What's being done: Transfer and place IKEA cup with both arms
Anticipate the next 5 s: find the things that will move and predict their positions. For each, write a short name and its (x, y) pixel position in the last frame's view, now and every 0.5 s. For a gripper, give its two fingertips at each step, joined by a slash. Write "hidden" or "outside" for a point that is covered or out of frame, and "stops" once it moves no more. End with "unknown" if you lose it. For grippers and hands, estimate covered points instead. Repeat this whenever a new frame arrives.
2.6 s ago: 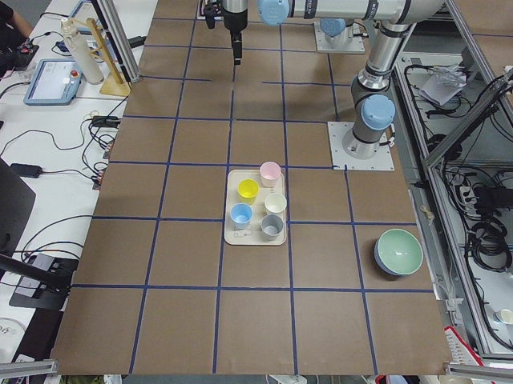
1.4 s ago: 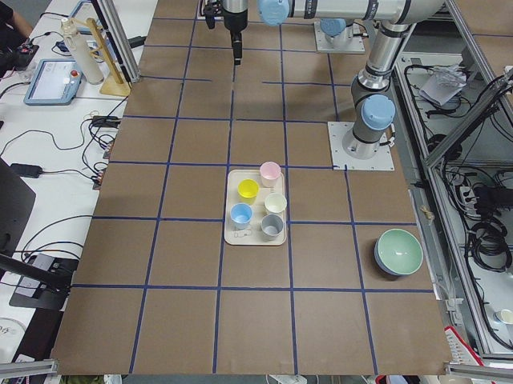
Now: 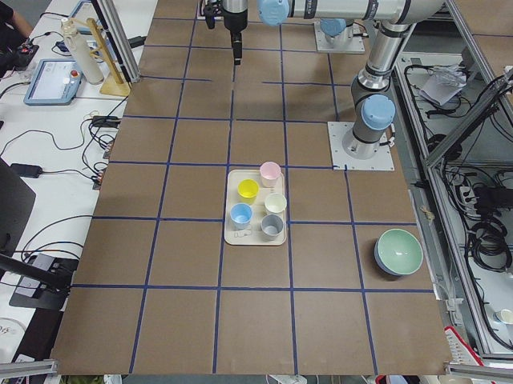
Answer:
robot's left gripper: (237, 65)/(235, 49) (237, 65)/(235, 49) (237, 65)/(235, 49) (237, 65)/(234, 49) (236, 65)/(234, 49) (234, 71)/(230, 53) (234, 80)/(228, 58) (236, 75)/(229, 50) (237, 57)/(230, 32) (234, 36)/(228, 9) (230, 14)/outside

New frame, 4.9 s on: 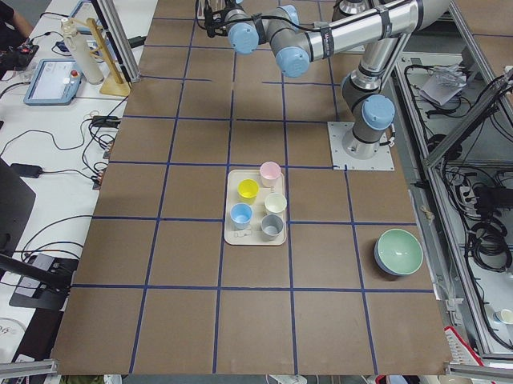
light blue cup: hidden hidden hidden hidden hidden hidden hidden (240, 36) (242, 80) (243, 122) (240, 152)
robot's left gripper: (229, 17)/outside (233, 6)/outside (236, 2)/outside outside outside outside outside (237, 35)/(237, 34) (241, 79)/(240, 78) (243, 118)/(243, 117) (242, 151)/(242, 150)
robot's right gripper: outside outside/(237, 4) outside/(238, 4) outside/(238, 4) outside/(238, 3) outside/(235, 2) outside outside/(238, 2) outside outside outside

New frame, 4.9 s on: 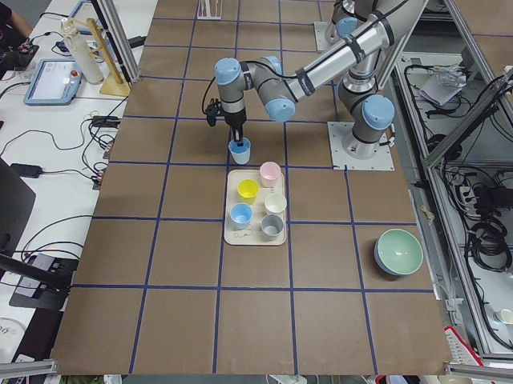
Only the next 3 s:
light blue cup: (240, 151) (243, 160) (247, 169) stops
robot's left gripper: (241, 147)/(241, 147) (246, 164)/(246, 163) (246, 170)/(246, 164) (238, 158)/(238, 141) (231, 110)/(230, 95) (233, 71)/(233, 56) (238, 61)/(238, 46)

